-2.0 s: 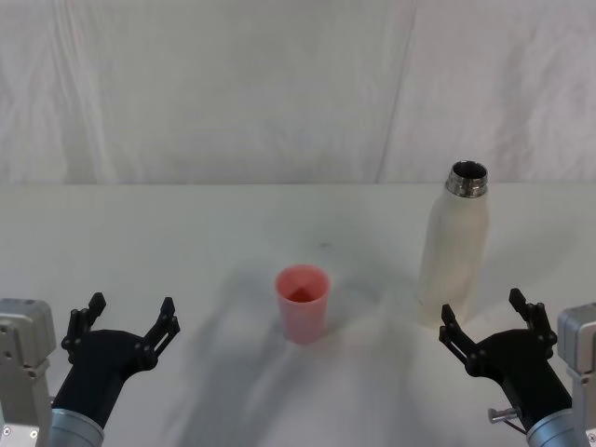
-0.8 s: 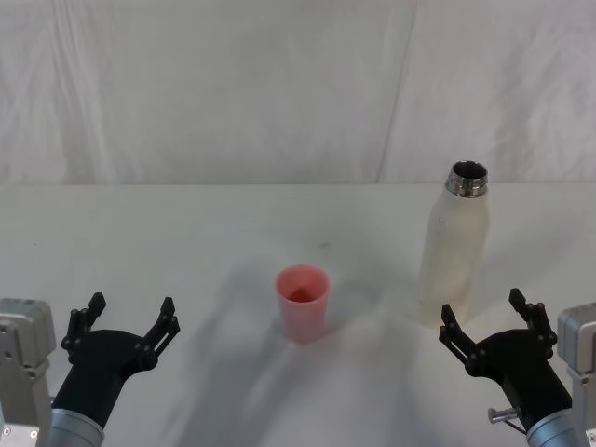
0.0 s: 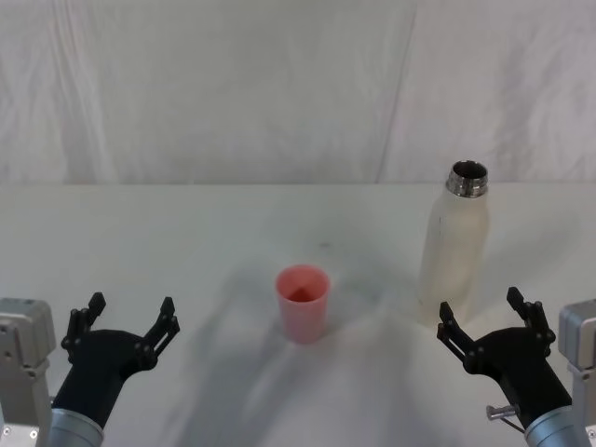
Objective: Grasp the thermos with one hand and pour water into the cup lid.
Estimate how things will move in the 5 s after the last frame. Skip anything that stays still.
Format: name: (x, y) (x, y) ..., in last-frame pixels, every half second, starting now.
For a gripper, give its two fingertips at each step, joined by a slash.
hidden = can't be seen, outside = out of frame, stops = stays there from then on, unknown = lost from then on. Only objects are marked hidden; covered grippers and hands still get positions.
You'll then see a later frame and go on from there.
robot's right gripper: (444, 292)/(509, 280) (451, 268)/(514, 261) (458, 240)/(520, 233) (452, 227)/(512, 217) (441, 225)/(500, 214) (437, 225)/(494, 214) (435, 227)/(492, 217) (432, 222)/(488, 214) (428, 215)/(483, 208) (425, 214)/(479, 208) (425, 214)/(478, 208)

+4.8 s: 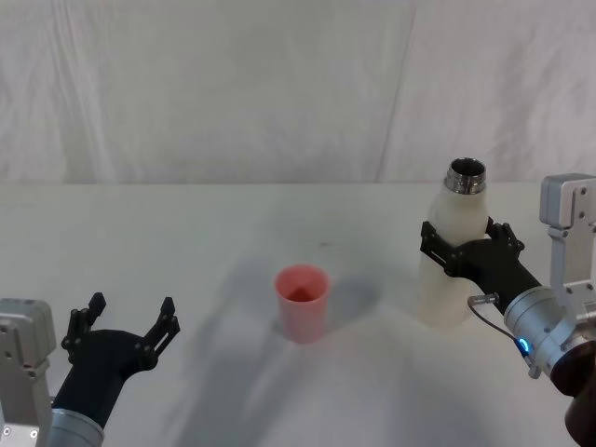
white thermos bottle: (453, 244) (453, 244) (451, 241) (457, 207) (453, 199) (432, 201) (416, 218) (405, 229) (407, 226) (408, 221) (399, 223)
robot's right gripper: (426, 214)/(478, 208) (425, 214)/(478, 208) (424, 213)/(477, 207) (424, 185)/(480, 167) (415, 188)/(469, 154) (395, 206)/(440, 158) (373, 226)/(410, 174) (361, 242)/(392, 191) (367, 235)/(396, 185) (370, 233)/(394, 182) (358, 239)/(380, 188)

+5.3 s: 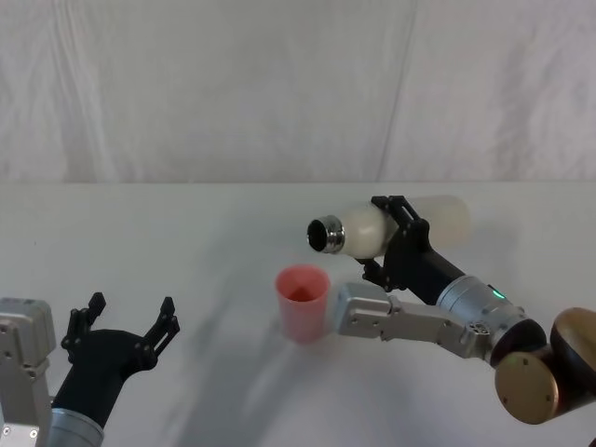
white thermos bottle: (392, 226) (388, 223) (388, 220) (393, 216) (395, 214) (397, 212) stops
robot's right gripper: (353, 242)/(372, 191) (350, 241)/(366, 190) (350, 238)/(363, 187) (356, 235)/(368, 186) (358, 234)/(370, 185) (359, 233)/(371, 184) stops

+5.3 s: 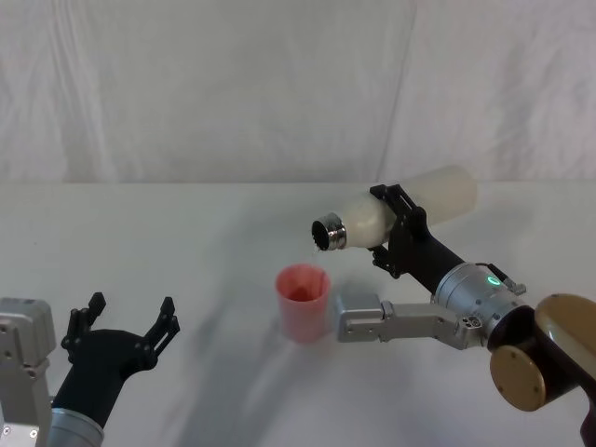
white thermos bottle: (398, 208) (398, 208) (398, 208) (398, 207) (398, 206) (395, 214) (394, 214) (402, 206) (416, 205) (444, 210) (458, 217)
robot's right gripper: (361, 230)/(370, 181) (361, 230)/(371, 181) (361, 230)/(371, 181) (361, 230)/(370, 181) (361, 229)/(370, 180) (356, 236)/(367, 187) (355, 234)/(372, 183) (355, 207)/(390, 156) (374, 195)/(423, 155) (411, 187)/(465, 166) (428, 188)/(483, 175)

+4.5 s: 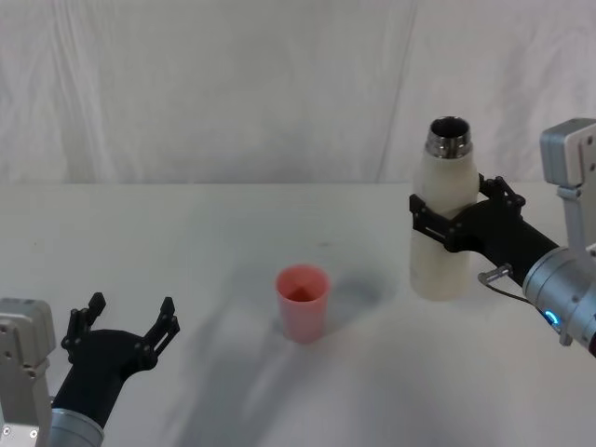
white thermos bottle: (444, 210) (458, 217) (463, 223) (459, 226) (455, 227) (450, 233) (448, 235) (447, 237) stops
robot's right gripper: (411, 187)/(465, 166) (428, 188)/(483, 175) (433, 194)/(487, 183) (429, 195)/(483, 185) (428, 195)/(481, 185) (421, 205)/(474, 193) stops

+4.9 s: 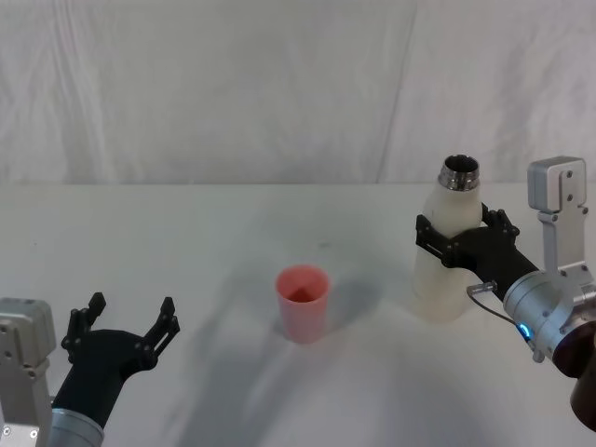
robot's right gripper: (419, 208)/(473, 197) (419, 208)/(473, 197) (421, 202)/(475, 192) (421, 191)/(475, 181) (425, 178)/(480, 167) (436, 135)/(494, 124) (463, 118)/(525, 106) (519, 143)/(587, 134) (524, 188)/(594, 173) (497, 233)/(563, 220) (466, 260)/(529, 246)

